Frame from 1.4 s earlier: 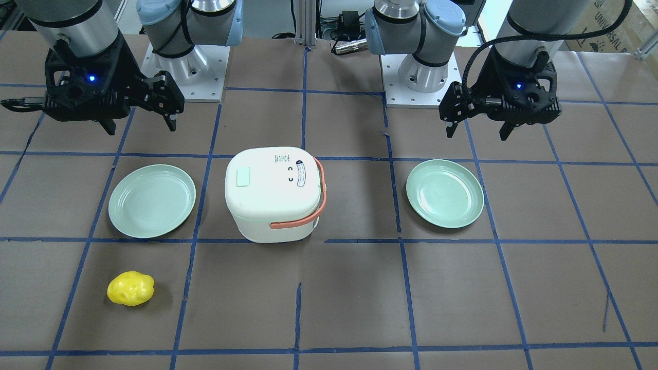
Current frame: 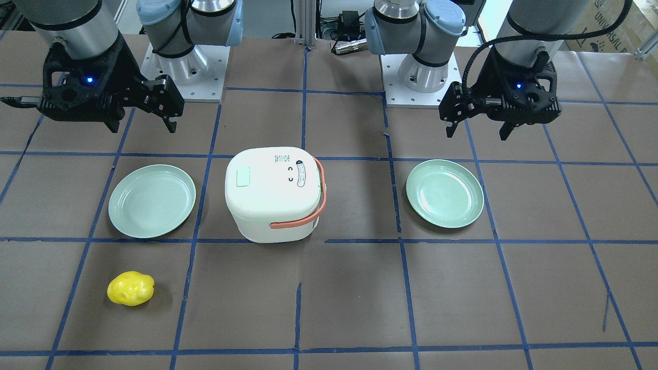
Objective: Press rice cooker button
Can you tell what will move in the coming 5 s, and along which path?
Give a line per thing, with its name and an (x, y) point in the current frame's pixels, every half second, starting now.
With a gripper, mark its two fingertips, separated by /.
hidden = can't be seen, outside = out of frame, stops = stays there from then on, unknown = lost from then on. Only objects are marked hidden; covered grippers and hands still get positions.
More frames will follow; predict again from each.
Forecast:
robot's right gripper: (188, 136)/(141, 136) (188, 136)/(145, 136) (182, 136)/(156, 135) (171, 131)/(171, 131) (186, 133)/(186, 133) (214, 139)/(214, 139) (228, 148)/(228, 148) (233, 155)/(233, 155) (246, 166)/(246, 166) (248, 169)/(248, 169) (251, 172)/(251, 172)

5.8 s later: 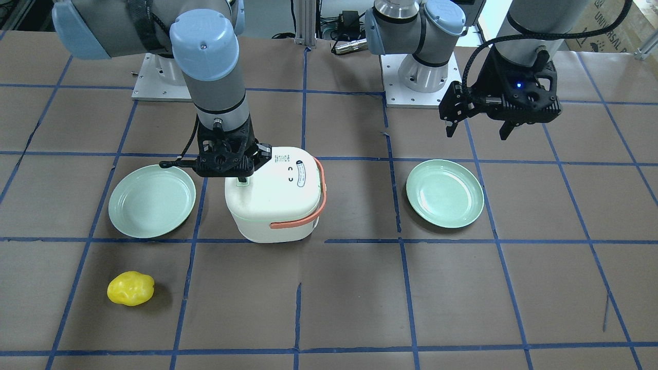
robot's right gripper: (255, 173)/(255, 173) (255, 173)/(255, 173) (256, 174)/(256, 174) (256, 174)/(256, 174) (257, 175)/(257, 175) (257, 174)/(257, 174) (248, 167)/(247, 167) (222, 163)/(207, 162) (206, 151)/(160, 150) (199, 141)/(152, 142) (190, 137)/(145, 137)

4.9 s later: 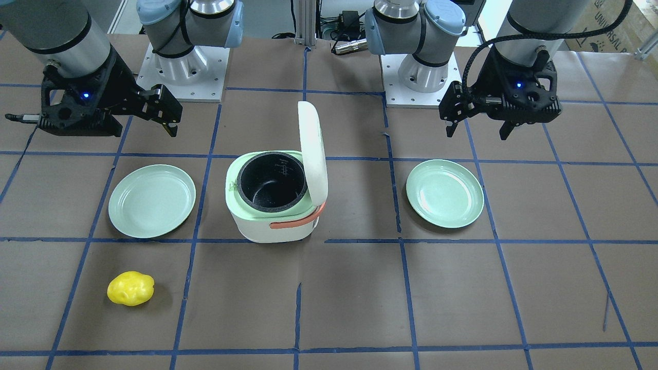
robot's right gripper: (189, 139)/(144, 138) (183, 132)/(136, 131) (177, 127)/(127, 126) (181, 126)/(132, 126) (189, 126)/(140, 126) stops

